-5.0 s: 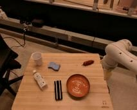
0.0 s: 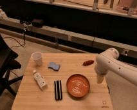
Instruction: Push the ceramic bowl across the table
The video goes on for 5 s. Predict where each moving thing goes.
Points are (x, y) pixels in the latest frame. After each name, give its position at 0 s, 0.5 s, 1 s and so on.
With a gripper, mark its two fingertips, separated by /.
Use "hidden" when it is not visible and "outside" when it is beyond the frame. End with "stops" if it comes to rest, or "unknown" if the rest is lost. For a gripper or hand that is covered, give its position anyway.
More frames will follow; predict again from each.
robot's right gripper: (99, 83)/(95, 70) (97, 81)/(95, 73) (96, 79)/(95, 77) (96, 79)/(95, 77) (96, 80)/(95, 78) (96, 81)/(95, 78) (95, 81)/(95, 79) (95, 81)/(95, 79) (95, 82)/(94, 80) (94, 82)/(93, 80) (93, 82)/(92, 80)

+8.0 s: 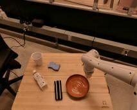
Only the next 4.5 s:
brown ceramic bowl: (77, 86) (77, 86) (77, 86) (77, 86) (77, 86) (77, 87) (77, 87) (77, 87) (76, 87) (74, 88)
robot's right gripper: (87, 79)/(87, 77) (87, 78)/(86, 77) (86, 78)/(86, 76) (86, 78)/(86, 76) (86, 78)/(85, 76) (86, 78)/(85, 76) (86, 78)/(85, 77) (86, 79)/(85, 77) (86, 79)/(85, 78) (84, 82)/(83, 80)

